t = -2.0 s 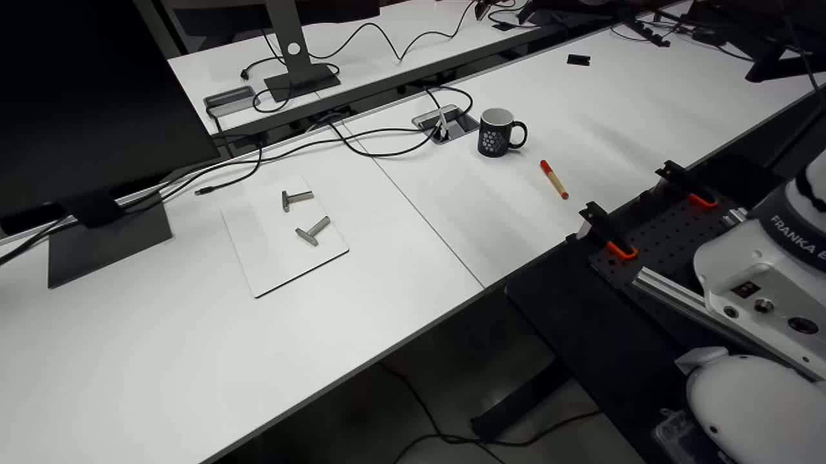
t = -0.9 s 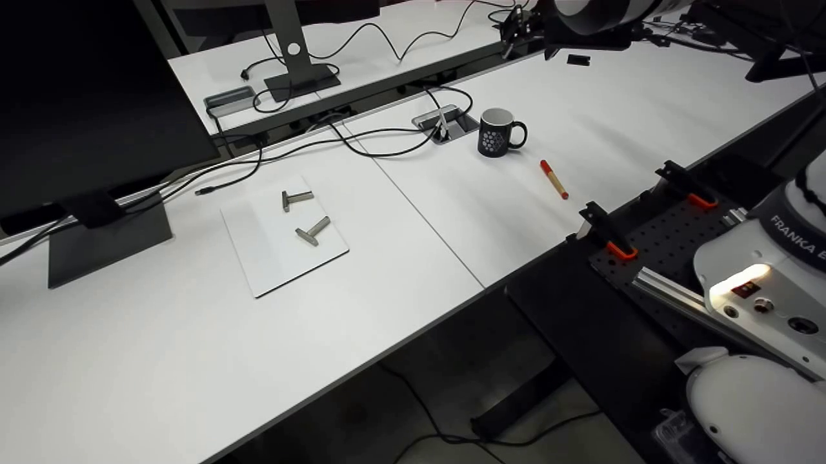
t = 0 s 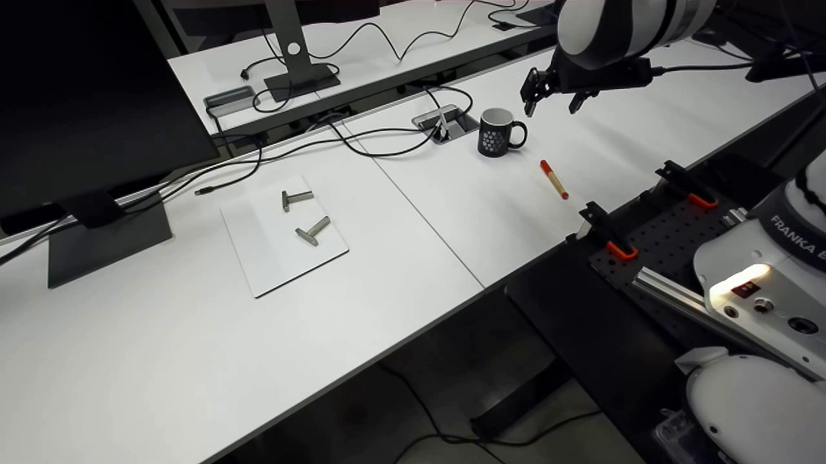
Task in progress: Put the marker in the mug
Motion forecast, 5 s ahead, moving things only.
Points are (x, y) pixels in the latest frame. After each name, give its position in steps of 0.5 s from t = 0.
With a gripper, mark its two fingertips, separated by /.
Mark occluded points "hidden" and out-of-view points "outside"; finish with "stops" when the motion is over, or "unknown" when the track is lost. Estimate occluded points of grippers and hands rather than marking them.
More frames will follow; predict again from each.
gripper: (568, 110)/(528, 114) (574, 128)/(534, 133) (550, 87)/(511, 89) (528, 37)/(489, 34) (540, 58)/(501, 56) (557, 100)/(517, 101) (564, 115)/(524, 116) (561, 118)/(521, 120) (547, 137)/(511, 140) (573, 164)/(538, 166) (573, 164)/(538, 166)

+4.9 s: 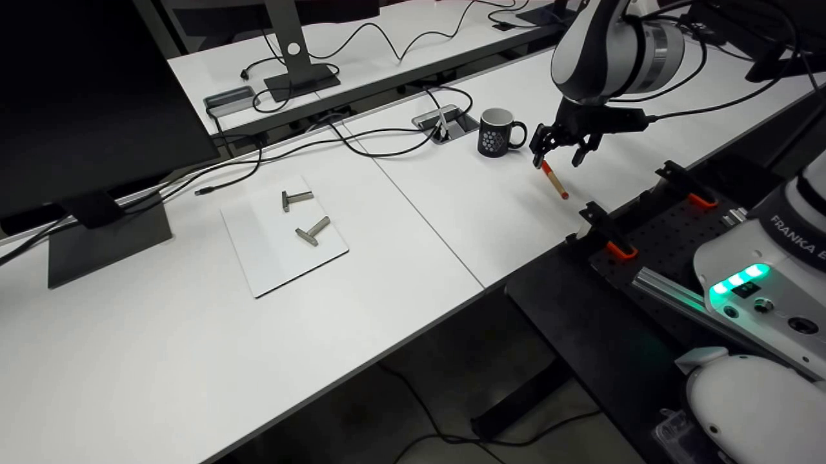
red-capped marker: (554, 179) (554, 179) (554, 179) (554, 179) (552, 179) (551, 179) (557, 173) (560, 156) (560, 133) (556, 115) (547, 111)
gripper: (573, 164)/(538, 166) (573, 165)/(538, 168) (573, 180)/(538, 182) (572, 190)/(539, 192) (563, 193)/(546, 195) (561, 194)/(550, 195) (569, 189)/(558, 190) (572, 173)/(561, 176) (573, 147)/(561, 151) (570, 126)/(558, 130) (563, 127)/(552, 130)

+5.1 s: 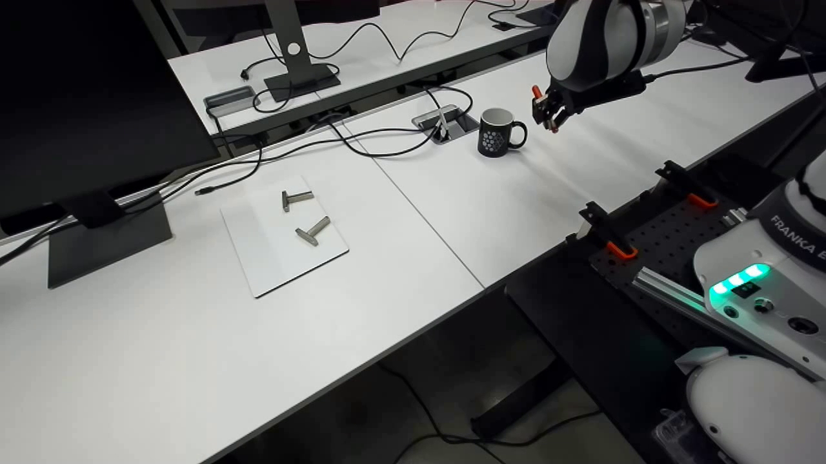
red-capped marker: (545, 110) (531, 91) (518, 70) (498, 61) (494, 61) (486, 51) (473, 36) (466, 11) (438, 22) (457, 55) (468, 67)
gripper: (555, 125)/(544, 129) (541, 109)/(530, 112) (529, 86)/(518, 89) (502, 83)/(491, 84) (500, 81)/(489, 83) (490, 56)/(479, 56) (473, 50)/(462, 50) (473, 31)/(462, 31) (442, 45)/(432, 45) (462, 77)/(452, 77) (483, 100)/(474, 100)

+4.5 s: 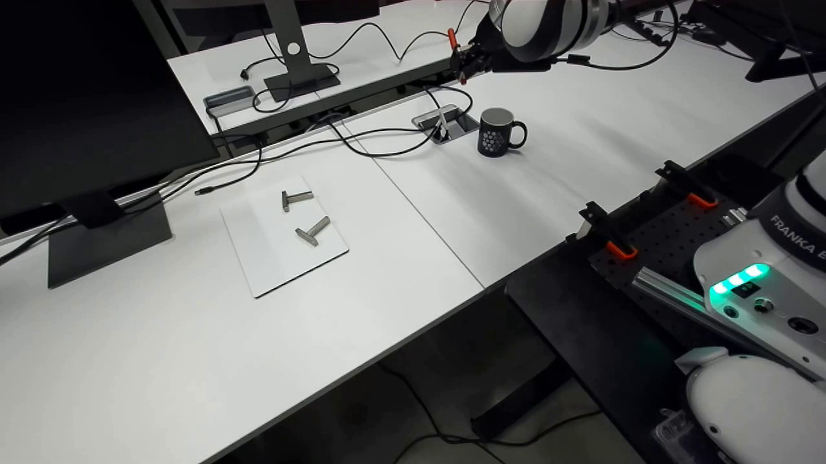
red-capped marker: (458, 57) (469, 68) (480, 80) (491, 91) (492, 95) (494, 100) (494, 102) (495, 122) stops
gripper: (464, 78)/(454, 79) (484, 101)/(475, 101) (492, 105)/(483, 106) (497, 108)/(488, 109) (497, 109)/(488, 110) (499, 118)/(490, 119) (501, 118)/(492, 118) (507, 117)/(488, 118) (512, 114)/(483, 115) (509, 111)/(480, 112) (505, 98)/(477, 98)

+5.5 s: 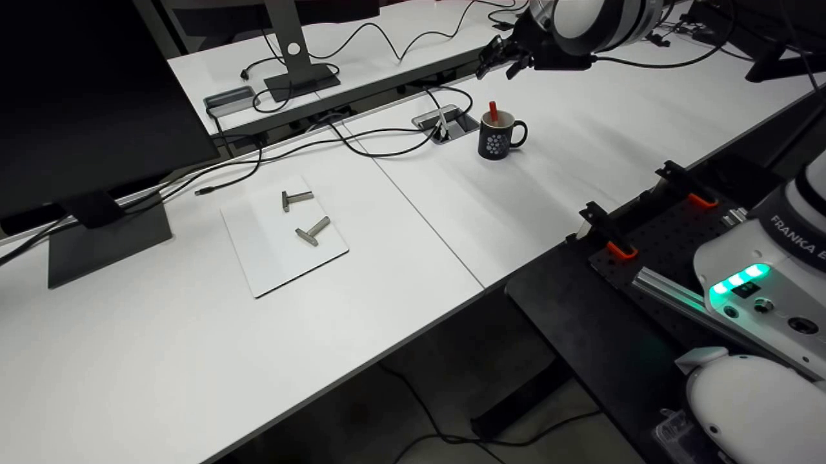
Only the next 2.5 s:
gripper: (506, 76)/(478, 76) (514, 109)/(491, 115) (520, 102)/(496, 106) (518, 53)/(491, 55) (512, 24)/(483, 22) (512, 24)/(483, 22)

